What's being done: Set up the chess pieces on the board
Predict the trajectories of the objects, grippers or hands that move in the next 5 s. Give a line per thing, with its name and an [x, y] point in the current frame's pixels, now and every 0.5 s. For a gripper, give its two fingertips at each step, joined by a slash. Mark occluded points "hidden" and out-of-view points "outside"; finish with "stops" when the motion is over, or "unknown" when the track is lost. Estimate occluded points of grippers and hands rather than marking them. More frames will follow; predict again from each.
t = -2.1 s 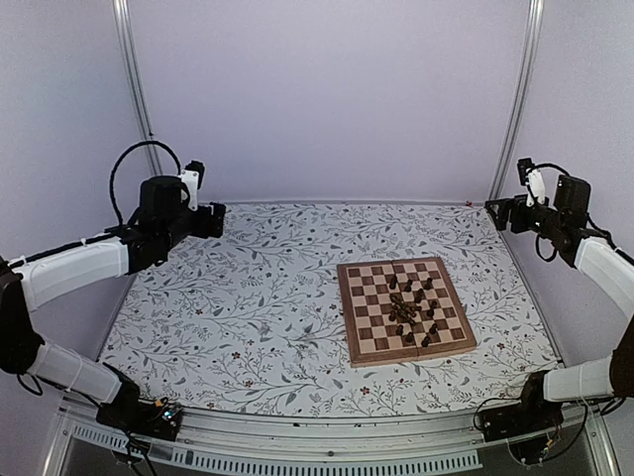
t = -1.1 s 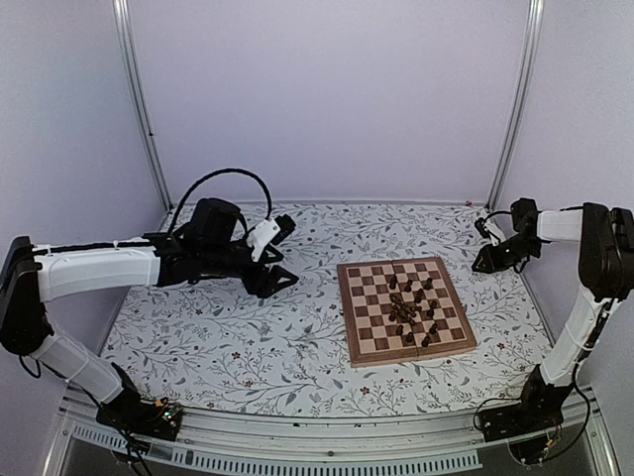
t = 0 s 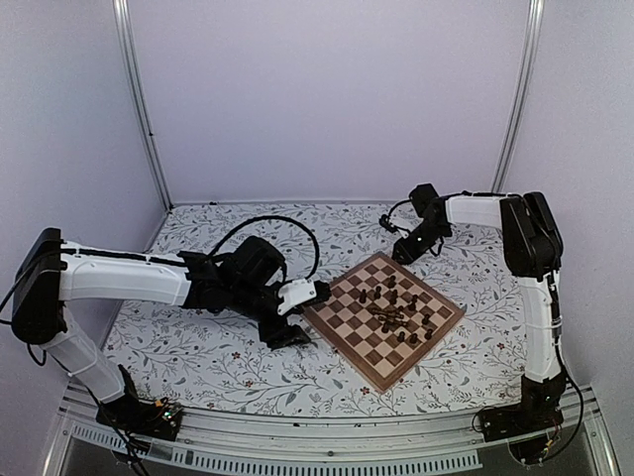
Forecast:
wooden chessboard: [381, 317] [374, 323] [374, 323] [370, 322] [361, 320] [345, 316] [340, 316] stops
dark chess piece: [363, 297] [355, 305] [355, 305] [350, 305] [339, 305] [323, 306] [317, 306] hidden [317, 306] hidden hidden
tall dark chess piece: [413, 303] [406, 303] [406, 303] [401, 301] [388, 295] [366, 287] [359, 285] stops
short dark chess piece: [391, 282] [378, 286] [378, 286] [372, 285] [358, 283] [334, 281] [325, 281] stops
robot's left gripper: [303, 314]/[309, 342] [294, 294]/[307, 320] [295, 282]/[318, 301] [291, 294]/[317, 308] [284, 312]/[308, 324] [278, 318]/[298, 335] [314, 361]/[317, 372] [357, 380]/[357, 380] [362, 379]/[362, 379] [361, 363]/[361, 363] [368, 303]/[374, 331]
robot's right gripper: [392, 264]/[396, 261] [393, 266]/[400, 262] [448, 295]/[458, 286] [455, 318]/[461, 310] [432, 310]/[438, 304] [409, 284]/[414, 279] [401, 285]/[407, 280] [421, 258]/[430, 250] [439, 242]/[449, 234] [438, 242]/[448, 235] [441, 230]/[450, 226]

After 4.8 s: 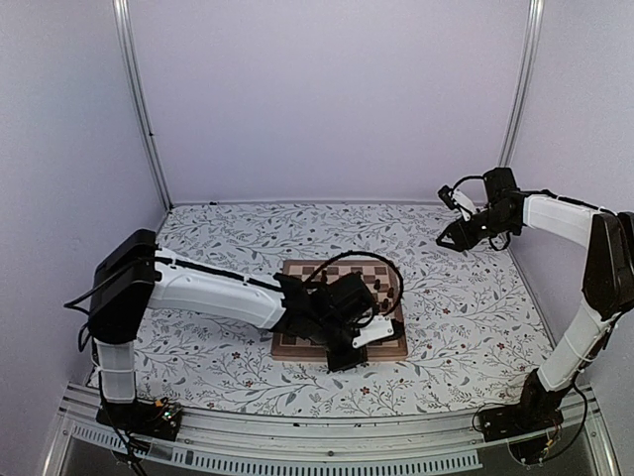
robot's left gripper: [364, 356]/[364, 359] [315, 196]/[348, 236] [269, 192]/[308, 212] [307, 259]/[321, 267] [313, 288]/[326, 299] [313, 298]/[322, 306] [317, 300]/[325, 308] [318, 301]/[323, 306] [316, 301]/[320, 305] [295, 323]/[299, 327] [298, 332]/[301, 336]
robot's right gripper: [438, 242]/[448, 235] [453, 197]/[464, 190] [468, 242]/[482, 232] [466, 248]/[480, 236] stops

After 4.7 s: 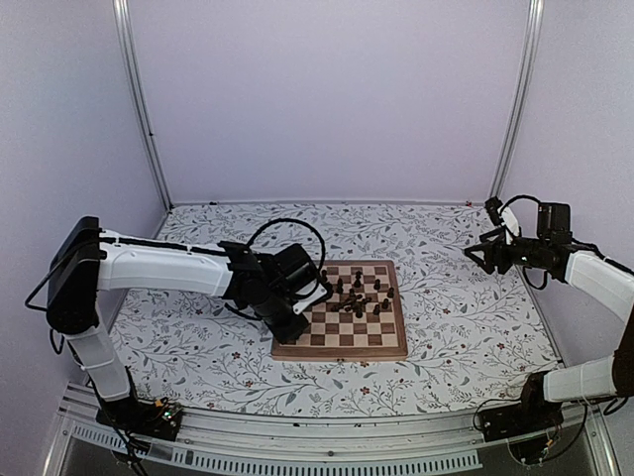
robot's left gripper: [295, 330]/[298, 334] [298, 333]/[302, 337] [302, 333]/[305, 338] [301, 331]/[307, 340] [307, 300]/[320, 318] [304, 197]/[344, 226] [237, 195]/[279, 206] [261, 189]/[288, 199] [263, 196]/[290, 207] stops
robot's right gripper: [466, 251]/[481, 238] [466, 251]/[481, 238] [466, 251]/[481, 238] [466, 251]/[481, 238] [466, 251]/[480, 238] [442, 218]/[456, 203] [383, 229]/[393, 212] [359, 264]/[366, 250] [355, 273]/[360, 262] [353, 279]/[357, 268] [354, 282]/[357, 275]

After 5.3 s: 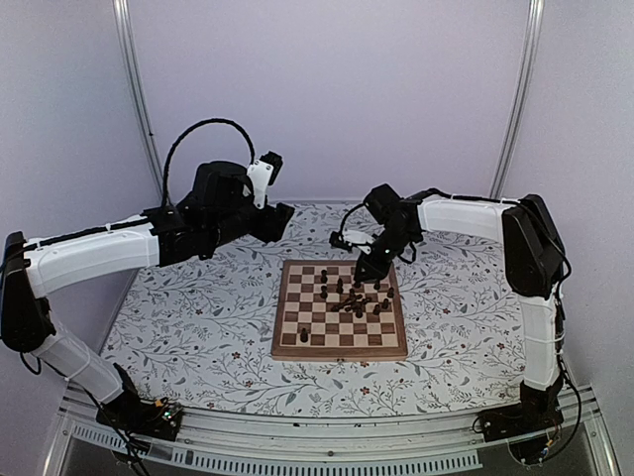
tall dark chess piece: [358, 280] [368, 277] [368, 325] [373, 335] [373, 336] [373, 336] [373, 336] [373, 336] [373, 336] [369, 331] [356, 331]
robot's left gripper: [266, 200]/[293, 212] [270, 204]/[297, 217] [271, 206]/[298, 220] [270, 206]/[297, 219] [272, 208]/[299, 222] [274, 209]/[301, 224] [275, 210]/[302, 225] stops
robot's right gripper: [356, 280]/[358, 277] [367, 277]/[368, 273] [367, 325]/[366, 320] [371, 334]/[371, 329] [375, 345]/[372, 325] [382, 342]/[378, 321] [381, 342]/[377, 321] [375, 340]/[373, 327] [375, 338]/[374, 330] [370, 332]/[369, 327] [356, 331]/[356, 327]

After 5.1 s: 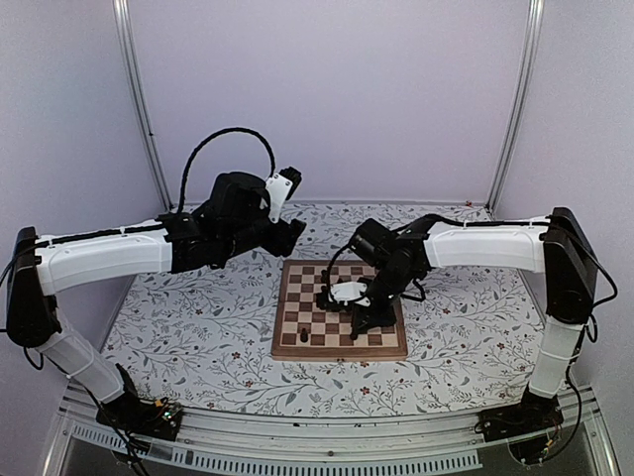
tall dark chess piece: [355, 331] [350, 332] [346, 333] [334, 331] stops
robot's left gripper: [277, 210]/[304, 227] [275, 209]/[303, 226] [275, 209]/[303, 226] [275, 209]/[303, 226] [274, 208]/[302, 225] [274, 208]/[302, 225] [298, 230]/[315, 240] [322, 254]/[333, 260] [319, 266]/[331, 273] [319, 270]/[326, 274] [308, 267]/[311, 269]
robot's right gripper: [355, 332]/[354, 328] [349, 333]/[349, 329] [346, 335]/[346, 330] [333, 333]/[332, 328] [332, 336]/[331, 332] [338, 338]/[336, 322] [425, 263]/[429, 253] [442, 261]/[448, 250] stops

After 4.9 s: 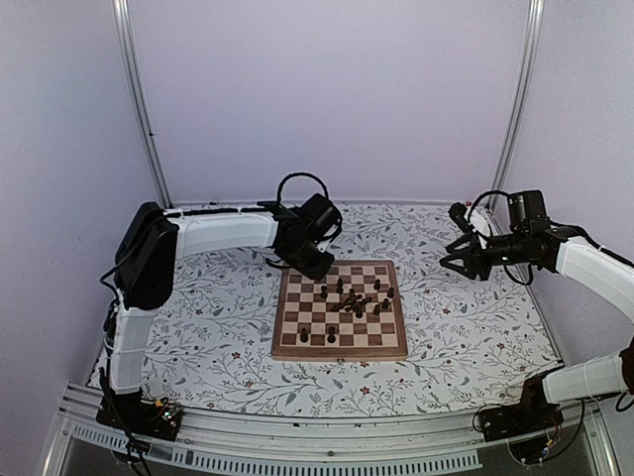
robot's left gripper: [314, 269]/[317, 270] [280, 289]/[283, 291] [284, 325]/[287, 328] [285, 332]/[288, 334] [284, 331]/[288, 334] [285, 330]/[289, 334] [284, 330]/[291, 335] [297, 297]/[308, 305] [317, 278]/[327, 285] [324, 283]/[331, 288] [322, 286]/[325, 288]

